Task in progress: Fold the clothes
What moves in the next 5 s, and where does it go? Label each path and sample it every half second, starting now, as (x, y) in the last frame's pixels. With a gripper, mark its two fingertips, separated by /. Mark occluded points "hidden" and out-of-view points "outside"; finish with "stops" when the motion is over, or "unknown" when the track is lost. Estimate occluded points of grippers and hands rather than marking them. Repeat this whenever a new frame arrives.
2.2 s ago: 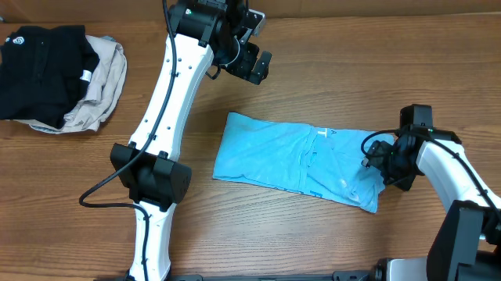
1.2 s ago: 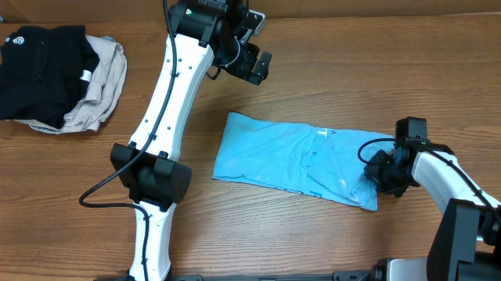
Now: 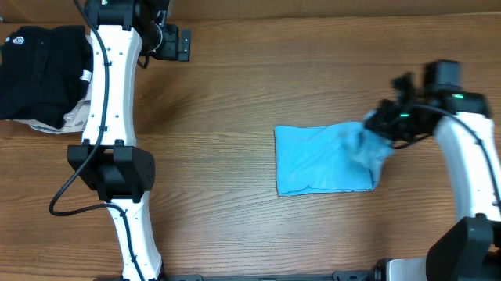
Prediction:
light blue printed T-shirt: (330, 158) (312, 158) (308, 159) (307, 158) (307, 158) (311, 158) (317, 157) stops
robot's left gripper: (150, 54)/(188, 55) (148, 54)/(187, 55) (148, 54)/(187, 55) (162, 59)/(198, 59) (243, 113)/(273, 120) (273, 147)/(305, 152) (291, 137)/(322, 143) (238, 114)/(267, 117) (275, 139)/(307, 148) (295, 141)/(318, 142) (306, 145)/(307, 145)
robot's right gripper: (362, 126)/(362, 126) (292, 140)/(293, 140) (270, 153)/(284, 152) (276, 148)/(301, 150) (349, 109)/(379, 125) (353, 115)/(385, 132) (353, 116)/(385, 133) (354, 116)/(388, 133) (356, 117)/(392, 134) stops

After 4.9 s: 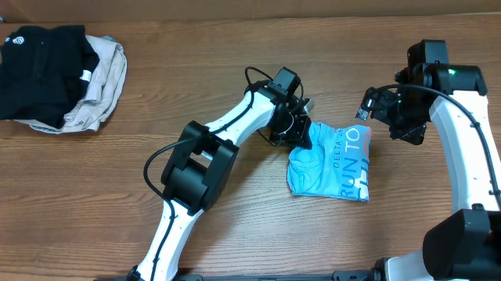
light blue printed T-shirt: (329, 162) (272, 122) (250, 105) (235, 101) (210, 94) (185, 86) (124, 47) (59, 29) (23, 27) (39, 30) (49, 39)
robot's left gripper: (309, 147)/(310, 147) (248, 102)/(249, 102) (205, 99)/(237, 103) (221, 112)/(253, 115) (240, 112)/(241, 112) (201, 110)/(203, 110) (131, 36)/(133, 35) (15, 29)/(17, 27) outside outside (39, 55)/(39, 53)

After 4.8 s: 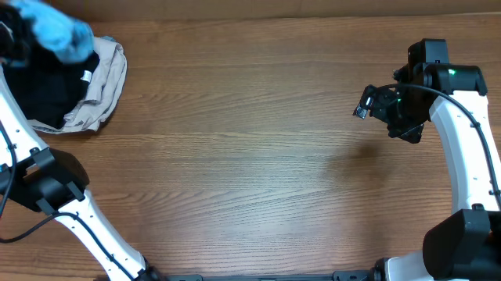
light blue printed T-shirt: (53, 31) (43, 50) (40, 69) (38, 80) (38, 80) (38, 82) (37, 81) (38, 78) stops
robot's left gripper: (33, 26)/(33, 24) (26, 63)/(26, 61) outside/(21, 99) (1, 94)/(29, 71) (37, 61)/(37, 61) (36, 59)/(36, 59) (40, 65)/(55, 59) (34, 63)/(67, 48) (19, 9)/outside (25, 12)/outside (25, 12)/outside
robot's right gripper: (354, 115)/(390, 132) (354, 115)/(390, 132) (354, 113)/(390, 130) (354, 112)/(390, 130) (354, 113)/(390, 130) (354, 113)/(390, 131) (354, 116)/(390, 134) (359, 98)/(396, 115) (418, 53)/(471, 69) (458, 102)/outside (452, 80)/outside

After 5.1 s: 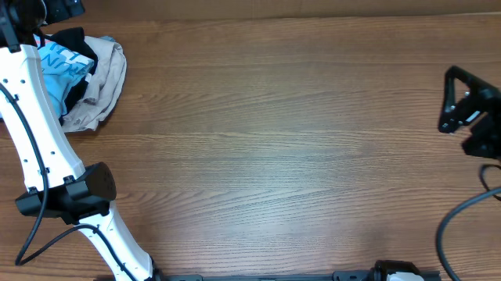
robot's left gripper: (25, 12)/outside (25, 12)/outside (25, 12)/outside (25, 12)/outside (25, 12)/outside (25, 12)/outside (53, 11)/outside (127, 86)/(178, 88) (140, 107)/(186, 113) (131, 149)/(174, 151) (126, 164)/(167, 162)
robot's right gripper: (446, 73)/outside (397, 110)/(444, 112) (373, 150)/(413, 148) (364, 158)/(401, 158) stops

